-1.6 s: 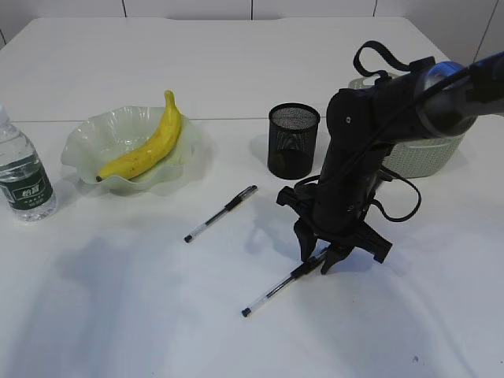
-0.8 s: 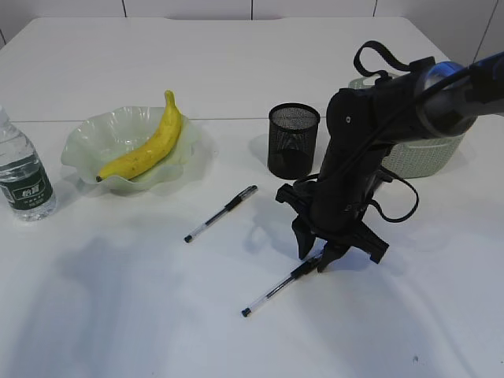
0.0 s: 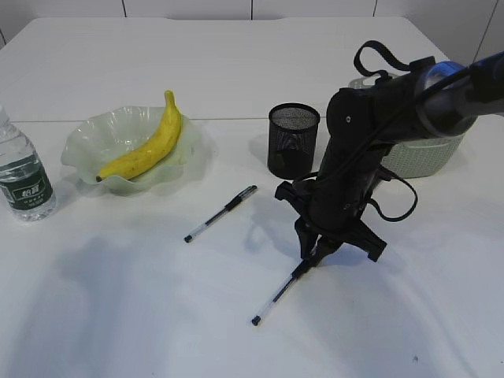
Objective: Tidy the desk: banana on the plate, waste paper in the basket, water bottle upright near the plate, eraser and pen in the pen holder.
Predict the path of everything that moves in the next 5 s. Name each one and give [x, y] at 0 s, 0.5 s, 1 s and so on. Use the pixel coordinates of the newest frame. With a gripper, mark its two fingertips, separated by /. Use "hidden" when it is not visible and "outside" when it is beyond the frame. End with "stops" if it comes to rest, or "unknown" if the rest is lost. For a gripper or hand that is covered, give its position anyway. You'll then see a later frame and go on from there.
clear pen with black cap: [287, 285] [287, 286] [287, 287] [277, 274] [269, 265] stops
robot's right gripper: [308, 257]/[315, 262] [308, 257]/[314, 261] [309, 258]/[314, 261] [308, 238]/[312, 240] [305, 214]/[307, 215] [304, 216]/[309, 218] [286, 233]/[296, 237] [278, 227]/[291, 233] [276, 225]/[289, 231] [275, 231]/[290, 237] [275, 233]/[290, 240]

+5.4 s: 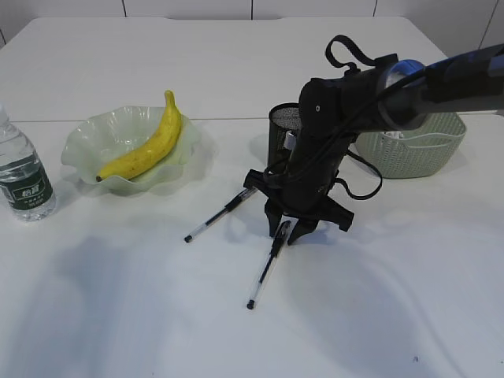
clear pen with black cap: [269, 265] [273, 269] [274, 269] [279, 271] [282, 273] [278, 264] [273, 251] [266, 229] [258, 196] [259, 159] [269, 120]
robot's right gripper: [274, 232]/[289, 239] [283, 242]/[298, 248] [284, 242]/[299, 247] [289, 244]/[300, 248] [291, 245]/[299, 249] [289, 239]/[297, 242] [286, 231]/[294, 234] [272, 198]/[280, 201] [263, 170]/[271, 173] [266, 133]/[274, 136] [275, 88]/[283, 90]

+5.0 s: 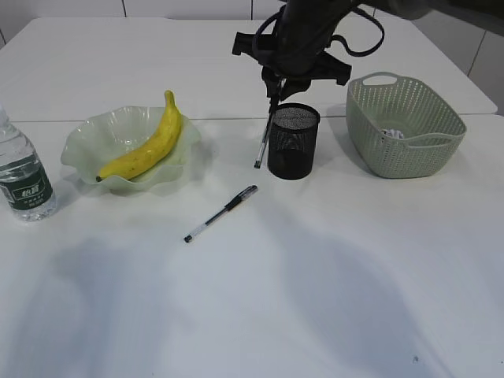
clear pen with black cap: [269, 124] [279, 82] [291, 42] [291, 48] [296, 49] [295, 53] [292, 56] [290, 57] [285, 71] [281, 83] [286, 81]
robot's right gripper: [273, 93]/[281, 95] [282, 48]/[290, 49] [287, 3]/[295, 2] [284, 11]/[292, 9] [290, 16]/[298, 14] [288, 14]/[296, 12] [283, 24]/[290, 22] [280, 21]/[288, 19] [272, 42]/[279, 40] [268, 54]/[275, 52] [273, 53]/[280, 51]

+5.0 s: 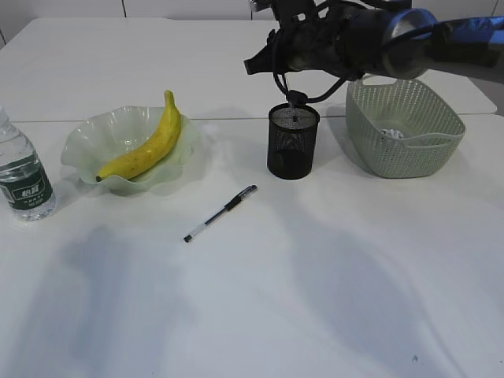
clear pen with black cap: [286, 81] [287, 105] [287, 115] [287, 115] [287, 115] [287, 115] [286, 118] [282, 124] stops
robot's right gripper: [273, 53]/[280, 51] [274, 79]/[280, 76] [276, 84]/[282, 80] [273, 80]/[280, 77] [273, 80]/[280, 77] [274, 80]/[281, 77] [273, 81]/[282, 76] [272, 81]/[284, 75] [272, 53]/[286, 48] [291, 7]/[307, 8] outside/[315, 2]

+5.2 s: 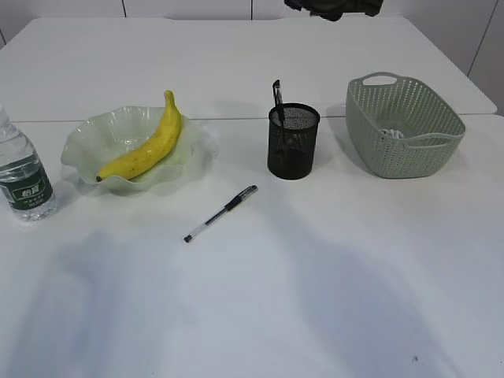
robot's right gripper: [296, 3]/[313, 8] [280, 28]/[297, 30] [250, 59]/[267, 67] [240, 128]/[255, 137] [234, 172]/[247, 181] [232, 179]/[243, 189] [234, 173]/[245, 183] [237, 179]/[247, 189] [241, 178]/[251, 188] [240, 182]/[251, 193] [240, 189]/[250, 199]

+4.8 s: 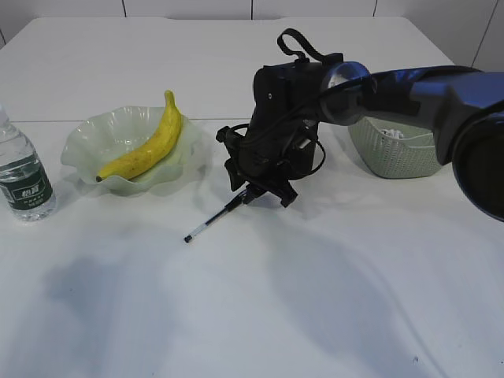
robot's right gripper: [240, 188]/[250, 198] [239, 192]/[250, 202] [246, 200]/[257, 210] [248, 200]/[258, 210] [252, 204]/[263, 213] [245, 199]/[255, 209] stops

